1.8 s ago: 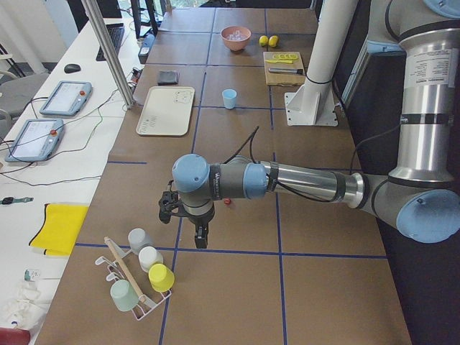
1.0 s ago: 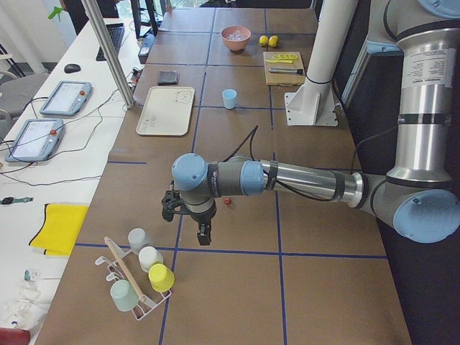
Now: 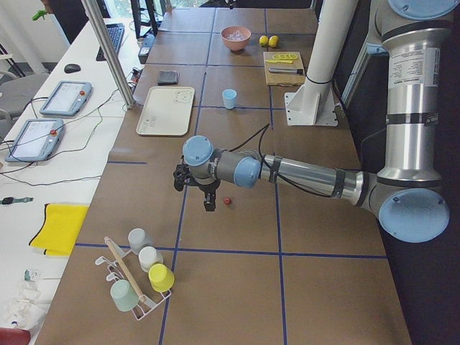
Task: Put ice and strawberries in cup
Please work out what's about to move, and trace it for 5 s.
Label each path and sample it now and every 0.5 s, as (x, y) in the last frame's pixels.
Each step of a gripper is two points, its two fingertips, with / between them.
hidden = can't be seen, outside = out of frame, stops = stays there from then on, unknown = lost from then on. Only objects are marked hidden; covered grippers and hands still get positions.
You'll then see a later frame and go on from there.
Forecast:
clear ice cube: (239, 34) (239, 34) (239, 34) (239, 34) (239, 34) (239, 34) (239, 34) (238, 34) (237, 33) (233, 30) (230, 27)
robot's right gripper: (232, 8)/(230, 3) (236, 17)/(234, 11) (241, 27)/(238, 20) (242, 31)/(238, 24) (242, 33)/(239, 27) (241, 33)/(238, 28) (241, 34)/(238, 29) (241, 35)/(238, 30) (239, 35)/(237, 32) (238, 30)/(237, 29) (232, 23)/(232, 21)

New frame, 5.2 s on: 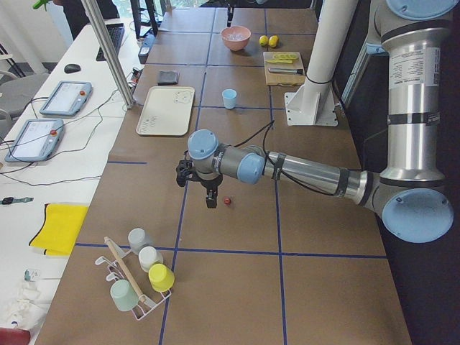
clear ice cube: (229, 26) (227, 57) (226, 72) (225, 84) (224, 92) hidden hidden hidden hidden hidden hidden
robot's right gripper: (229, 26)/(229, 25) (228, 55)/(229, 54) (228, 81)/(229, 80) (226, 92)/(228, 89) (225, 90)/(229, 85) (225, 59)/(228, 55) (231, 35)/(231, 30) (238, 31)/(236, 25) (238, 32)/(236, 26) (240, 36)/(237, 30) (241, 38)/(238, 32)

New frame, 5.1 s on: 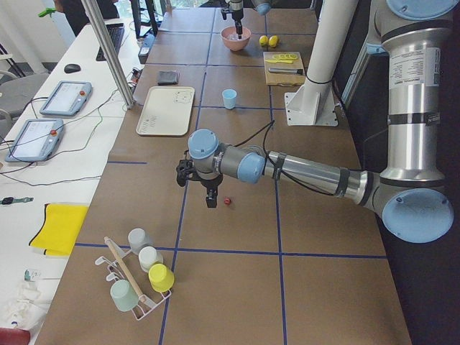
clear ice cube: (239, 38) (239, 38) (239, 38) (239, 38) (239, 38) (239, 38) (235, 35) (232, 53) (229, 70) hidden hidden
robot's right gripper: (241, 38)/(239, 33) (242, 39)/(240, 34) (241, 39)/(240, 36) (241, 39)/(240, 36) (241, 39)/(239, 36) (240, 39)/(240, 37) (237, 35)/(237, 34) (231, 49)/(231, 48) (230, 77)/(231, 75) (230, 89)/(231, 87) (230, 92)/(231, 89)

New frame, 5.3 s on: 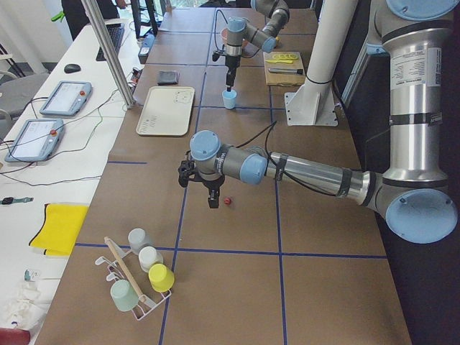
clear ice cube: hidden hidden (234, 37) (234, 37) (234, 37) (234, 37) (234, 37) (233, 37) (232, 47) (230, 59) (229, 71)
robot's right gripper: (230, 91)/(232, 87) (225, 62)/(228, 58) (231, 38)/(229, 32) (235, 35)/(230, 29) (235, 37)/(231, 31) (236, 38)/(232, 32) (235, 38)/(232, 34) (234, 37)/(233, 36) (231, 33)/(230, 31) (225, 41)/(225, 40) (229, 72)/(230, 71)

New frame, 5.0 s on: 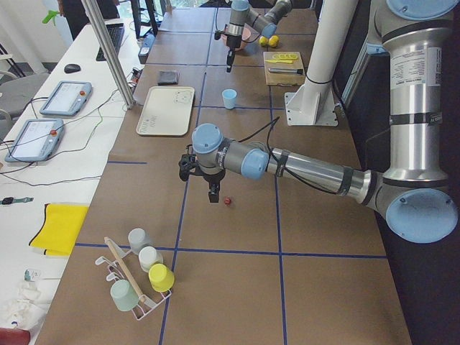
robot's left gripper: (216, 199)/(218, 177) (216, 197)/(218, 175) (216, 196)/(218, 174) (217, 196)/(218, 174) (222, 195)/(223, 175) (224, 205)/(224, 186) (221, 214)/(221, 194) (229, 205)/(228, 187) (227, 207)/(227, 189) (227, 208)/(227, 193) (227, 208)/(226, 195)
robot's right gripper: (229, 73)/(230, 72) (231, 88)/(232, 86) (230, 92)/(231, 89) (228, 83)/(231, 78) (225, 40)/(227, 37) (231, 17)/(230, 12) (232, 11)/(230, 5) (230, 10)/(227, 4) stops

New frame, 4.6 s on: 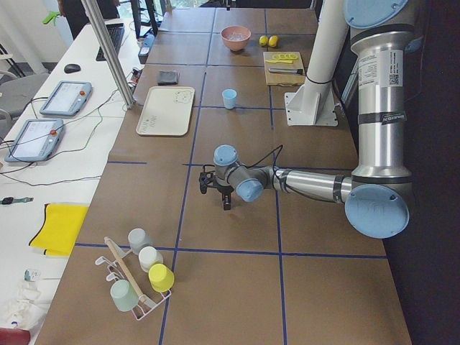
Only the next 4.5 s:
robot's left gripper: (227, 208)/(226, 193) (227, 208)/(226, 196) (226, 200)/(226, 194) (219, 149)/(219, 143) (225, 101)/(224, 96) (224, 89)/(223, 84) (224, 94)/(224, 89) (227, 96)/(226, 87) (225, 104)/(223, 92) (217, 132)/(221, 120)

